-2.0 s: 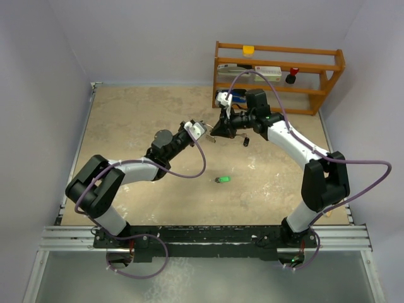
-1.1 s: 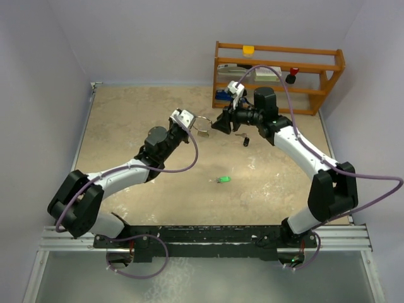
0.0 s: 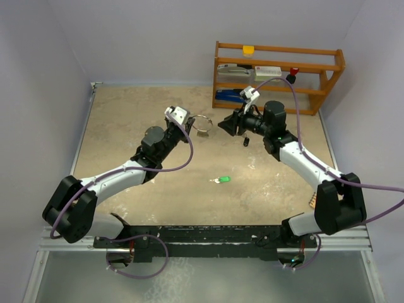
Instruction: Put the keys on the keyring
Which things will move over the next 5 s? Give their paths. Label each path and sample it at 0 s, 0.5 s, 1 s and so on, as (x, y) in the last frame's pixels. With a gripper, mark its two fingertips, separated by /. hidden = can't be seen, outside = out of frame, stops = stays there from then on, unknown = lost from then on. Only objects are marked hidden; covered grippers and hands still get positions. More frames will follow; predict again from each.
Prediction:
large metal keyring: (202, 125) (204, 124) (201, 122) (203, 124) (202, 122) (202, 118) (204, 119) (205, 120) (206, 123) (210, 126) (212, 127)
robot's left gripper: (193, 118)/(194, 118) (196, 116)/(197, 116) (195, 115)/(195, 115) (197, 116)/(198, 116) (196, 116)/(197, 116) (194, 113)/(195, 113) (199, 116)/(199, 116) (198, 118)/(198, 118) (197, 116)/(198, 116) (206, 121)/(206, 121) (210, 122)/(211, 122)
robot's right gripper: (218, 123)/(224, 119) (217, 124)/(222, 119) (216, 125)/(220, 119) (214, 124)/(217, 118) (219, 118)/(223, 113) (219, 119)/(223, 115) (211, 126)/(214, 122) (212, 125)/(215, 122) (222, 120)/(225, 117) (220, 122)/(222, 119) (217, 122)/(219, 119)

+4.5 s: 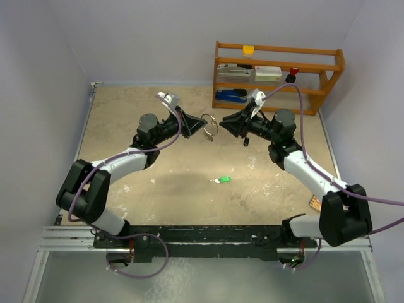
large metal keyring: (210, 126) (212, 127) (213, 127) (214, 127) (214, 128) (215, 128) (219, 126) (222, 124) (217, 128) (214, 133) (212, 129)
robot's left gripper: (206, 121)/(206, 121) (210, 122)/(210, 122) (211, 121)/(211, 121) (212, 123)/(212, 123) (212, 123)/(213, 123) (213, 123)/(213, 124) (211, 124)/(213, 126) (202, 120)/(210, 125) (196, 121)/(206, 126) (185, 118)/(197, 122) (185, 121)/(197, 125)
robot's right gripper: (220, 122)/(222, 119) (217, 122)/(219, 119) (216, 124)/(217, 120) (215, 124)/(216, 121) (215, 122)/(215, 121) (215, 122)/(215, 122) (220, 121)/(220, 121) (224, 120)/(224, 120) (213, 119)/(213, 119) (214, 126)/(214, 126) (216, 119)/(216, 119)

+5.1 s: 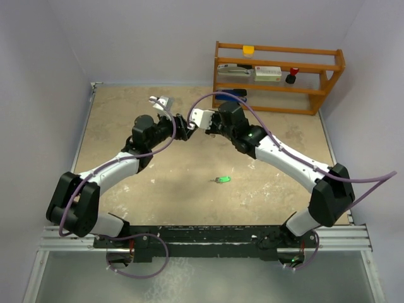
large metal keyring: (211, 128) (211, 128) (211, 128) hidden hidden hidden (205, 126) hidden hidden (203, 122) (204, 125)
robot's left gripper: (186, 120)/(198, 125) (190, 111)/(198, 112) (193, 110)/(195, 105) (199, 111)/(198, 106) (201, 115)/(201, 110) (204, 115)/(204, 111) (205, 112)/(204, 109) (205, 111)/(205, 110) (205, 111)/(205, 110) (206, 111)/(206, 111) (206, 117)/(206, 116)
robot's right gripper: (217, 116)/(217, 116) (213, 113)/(213, 113) (212, 112)/(212, 112) (210, 111)/(210, 111) (209, 111)/(209, 111) (208, 111)/(208, 111) (207, 112)/(207, 112) (206, 112)/(206, 112) (206, 111)/(206, 109) (217, 107)/(221, 99) (220, 113)/(226, 109)

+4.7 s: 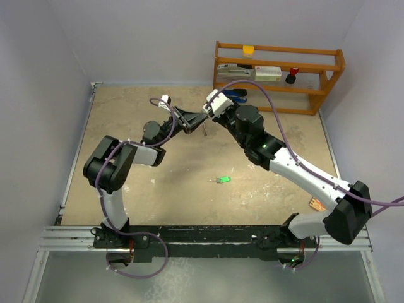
large metal keyring: (205, 124) (204, 126) (204, 126) (203, 123) (201, 122) (199, 122) (198, 123) (196, 123) stops
robot's left gripper: (207, 115)/(207, 114) (205, 116)/(205, 116) (206, 117)/(206, 116) (205, 115)/(205, 114) (205, 118)/(205, 118) (204, 118)/(204, 118) (202, 118)/(202, 118) (201, 117)/(201, 117) stops
robot's right gripper: (219, 107)/(226, 100) (221, 116)/(228, 111) (224, 119)/(231, 115) (224, 124)/(231, 120) (226, 143)/(230, 140) (226, 152)/(231, 150) (225, 159)/(231, 158) (221, 176)/(227, 176) (220, 179)/(225, 179) (219, 179)/(223, 179) (218, 178)/(221, 178)

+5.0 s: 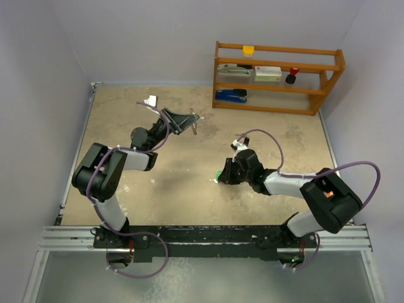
large metal keyring: (194, 121) (193, 120) (192, 119) (193, 119) (199, 122) (200, 122) (198, 120) (199, 124) (200, 126) stops
key with green tag: (218, 177) (218, 171) (219, 164) (216, 150) (212, 138) (209, 135) (204, 136) (208, 136) stops
robot's left gripper: (198, 116)/(198, 116) (197, 116)/(197, 116) (196, 114)/(196, 114) (196, 111)/(196, 111) (202, 114)/(202, 114) (205, 115)/(205, 115) (203, 112)/(203, 112) (203, 116)/(203, 116) (207, 119)/(207, 119) stops
robot's right gripper: (218, 178)/(221, 178) (219, 177)/(219, 177) (220, 162)/(220, 162) (217, 146)/(217, 146) (213, 131)/(213, 131) (209, 129)/(209, 129) (204, 131)/(204, 131) (209, 131)/(209, 131) (210, 132)/(210, 132) (209, 133)/(209, 133) (209, 130)/(209, 130)

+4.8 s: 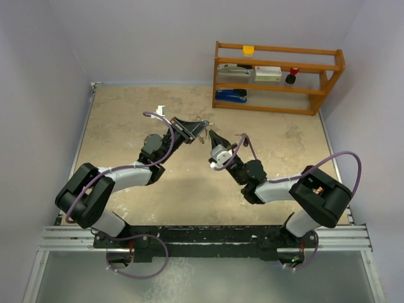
robot's right gripper: (209, 131)/(209, 131) (209, 129)/(209, 129) (211, 127)/(211, 127) (211, 127)/(211, 127) (212, 124)/(212, 124) (214, 124)/(214, 124) (216, 126)/(216, 126) (212, 126)/(212, 126) (210, 124)/(210, 124) stops

